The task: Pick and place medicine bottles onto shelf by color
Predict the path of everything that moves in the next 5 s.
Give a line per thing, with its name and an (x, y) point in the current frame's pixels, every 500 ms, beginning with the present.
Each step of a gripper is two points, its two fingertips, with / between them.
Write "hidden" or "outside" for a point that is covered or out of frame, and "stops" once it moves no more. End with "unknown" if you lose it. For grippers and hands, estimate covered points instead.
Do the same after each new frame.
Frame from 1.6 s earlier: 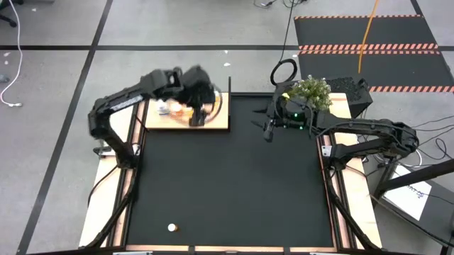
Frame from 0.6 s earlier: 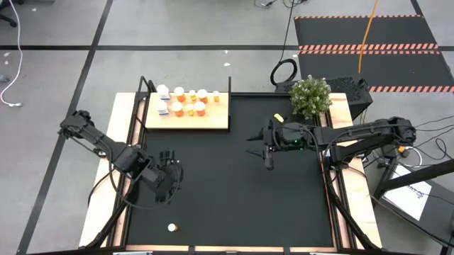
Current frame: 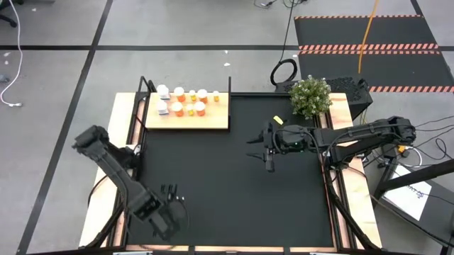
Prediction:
left gripper: (172, 208)/(169, 224) (171, 215)/(169, 231) (171, 220)/(169, 236) (172, 220)/(171, 235) (173, 223)/(172, 233) (175, 223)/(174, 231) (184, 218)/(183, 225) (204, 195)/(201, 201) (218, 141)/(216, 147) (216, 103)/(214, 110) (216, 104)/(214, 111)
right gripper: (246, 142)/(245, 154) (246, 145)/(245, 157) (246, 147)/(245, 159) (246, 147)/(245, 159) (246, 147)/(245, 159) (246, 147)/(245, 159) (246, 148)/(246, 160) (249, 149)/(248, 161) stops

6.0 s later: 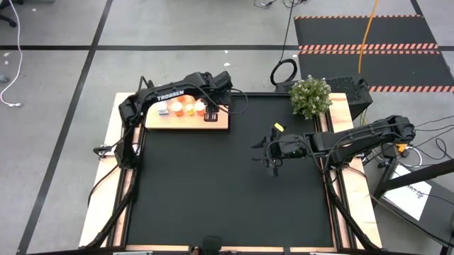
left gripper: (216, 106)/(215, 112) (216, 108)/(215, 114) (216, 107)/(215, 116) (218, 103)/(216, 116) (211, 98)/(208, 111) (194, 110)/(194, 124) (179, 128)/(178, 145) (185, 132)/(182, 142) (190, 138)/(189, 140) (192, 140)/(192, 141) (189, 144)/(189, 145)
right gripper: (251, 147)/(251, 159) (251, 147)/(251, 159) (250, 147)/(250, 159) (250, 147)/(250, 159) (250, 147)/(250, 159) (252, 140)/(251, 152) (250, 140)/(251, 143) (257, 143)/(257, 145) (265, 147)/(265, 147) (274, 148)/(274, 149) (278, 147)/(278, 147)

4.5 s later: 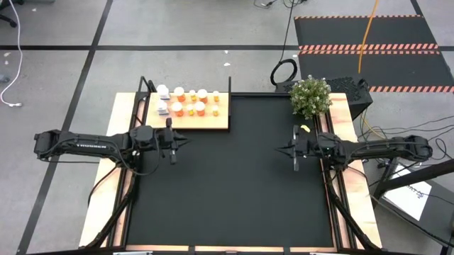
left gripper: (192, 140)/(192, 141) (189, 144)/(189, 145) (186, 143)/(186, 144) (184, 142)/(184, 143) (182, 142)/(182, 142) (182, 142)/(182, 143) (183, 144)/(183, 144) (183, 145)/(183, 146) (182, 146)/(182, 147) (179, 147)/(179, 148) (178, 148)/(178, 149)
right gripper: (274, 148)/(274, 149) (278, 147)/(278, 147) (281, 146)/(281, 147) stops

